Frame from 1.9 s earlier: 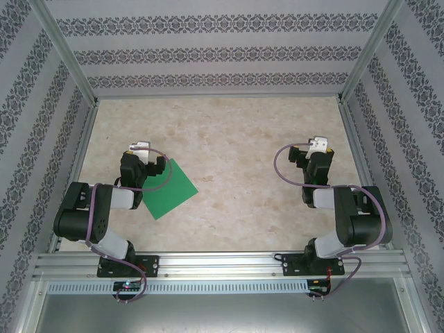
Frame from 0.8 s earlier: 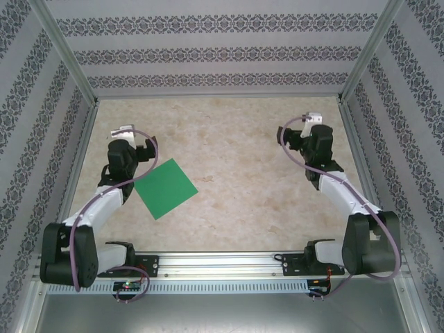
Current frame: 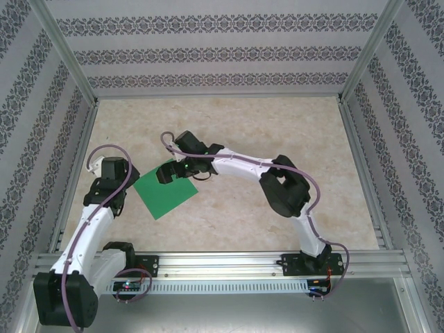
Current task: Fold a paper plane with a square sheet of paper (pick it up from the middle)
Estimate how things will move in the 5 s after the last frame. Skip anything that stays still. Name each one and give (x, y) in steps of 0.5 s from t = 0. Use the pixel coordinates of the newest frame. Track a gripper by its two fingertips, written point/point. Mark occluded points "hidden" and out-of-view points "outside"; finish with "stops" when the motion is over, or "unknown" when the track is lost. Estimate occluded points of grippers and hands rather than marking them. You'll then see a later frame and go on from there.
green square paper sheet: (164, 188) (165, 188) (222, 186) (239, 187) (235, 185) (232, 184) (232, 184) (232, 184) (232, 184) stops
robot's left gripper: (107, 187)/(127, 170) (102, 191)/(122, 173) (134, 185)/(153, 171) (170, 185)/(190, 178) (170, 183)/(190, 177) (169, 178)/(190, 173) (168, 173)/(188, 166) (169, 173)/(189, 166) stops
robot's right gripper: (161, 178)/(179, 173) (160, 187)/(179, 183) (215, 182)/(236, 186) (234, 179)/(256, 184) (221, 181)/(242, 183) (213, 177)/(234, 178) (227, 167)/(250, 171) (221, 179)/(244, 181) (220, 185)/(243, 186) (220, 185)/(240, 186) (216, 182)/(240, 182)

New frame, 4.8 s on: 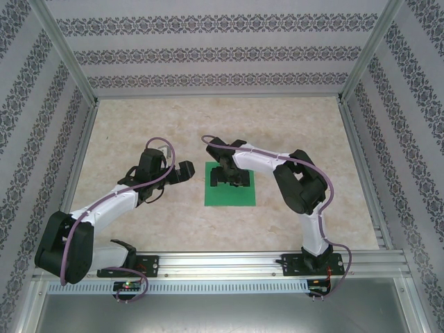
green square paper sheet: (230, 184) (228, 181) (226, 179) (225, 176) (214, 171) (217, 178) (220, 182) stops
robot's left gripper: (172, 174)/(191, 168) (172, 174)/(192, 169) (172, 175)/(192, 170) (172, 175)/(192, 170) (170, 172)/(189, 167) (180, 171)/(199, 168) (187, 171)/(203, 169) stops
robot's right gripper: (218, 185)/(240, 186) (216, 180)/(239, 179) (218, 183)/(238, 182) (217, 175)/(226, 175) (209, 167)/(217, 171) (217, 174)/(232, 181) (223, 180)/(240, 185) (220, 183)/(238, 186) stops

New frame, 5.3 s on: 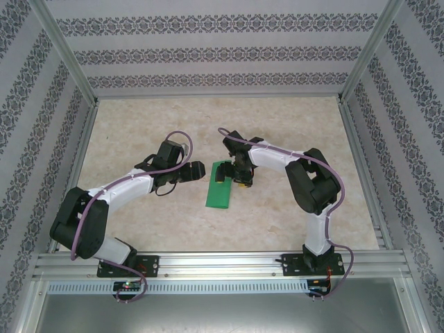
robot's left gripper: (186, 175)/(202, 172) (191, 176)/(200, 174) (209, 179)/(209, 179) (213, 183)/(214, 183) stops
robot's right gripper: (220, 183)/(238, 187) (220, 183)/(239, 187) (221, 183)/(239, 187) (220, 183)/(239, 187) (219, 181)/(239, 186) (230, 169)/(236, 172) (224, 169)/(224, 169) (222, 179)/(222, 179) (228, 189)/(228, 189) (224, 187)/(224, 187) (227, 196)/(227, 196)

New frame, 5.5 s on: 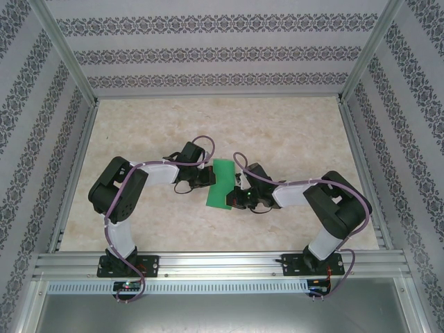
robot's right gripper: (225, 204)/(225, 204) (224, 203)/(224, 203) (225, 207)/(225, 208) (225, 198)/(226, 198) (225, 185)/(226, 185) (229, 188)/(229, 188) (229, 180)/(230, 181) (229, 174)/(229, 175) (231, 174)/(232, 175) (232, 168)/(233, 169) (235, 165)/(236, 166)

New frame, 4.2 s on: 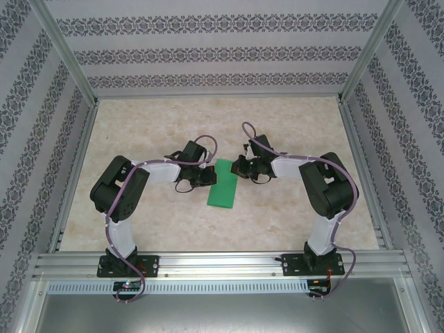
robot's right gripper: (231, 172)/(232, 172) (234, 170)/(234, 170) (235, 163)/(236, 163) (236, 165)/(237, 166) (237, 164)/(237, 165) (237, 158)/(237, 158) (235, 170)/(236, 170) (236, 164)/(236, 164) (236, 166)/(236, 167) (233, 175)/(233, 176) (231, 187)/(233, 188)

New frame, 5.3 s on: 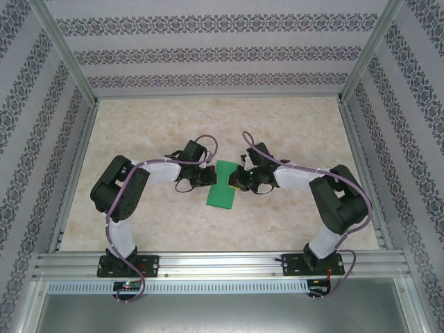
robot's left gripper: (215, 183)/(215, 183) (215, 183)/(215, 183) (215, 183)/(215, 183) (209, 188)/(211, 187) (188, 189)/(194, 188) (181, 194)/(189, 193) (185, 196)/(194, 194) (187, 193)/(195, 190) (187, 189)/(195, 186) (190, 182)/(198, 178) (190, 181)/(198, 177)
robot's right gripper: (228, 185)/(230, 186) (226, 202)/(227, 203) (224, 206)/(226, 207) (229, 197)/(235, 199) (246, 189)/(258, 193) (251, 186)/(264, 192) (243, 180)/(254, 187) (226, 173)/(237, 178) (224, 171)/(235, 175) (230, 165)/(241, 170) (234, 166)/(244, 170)

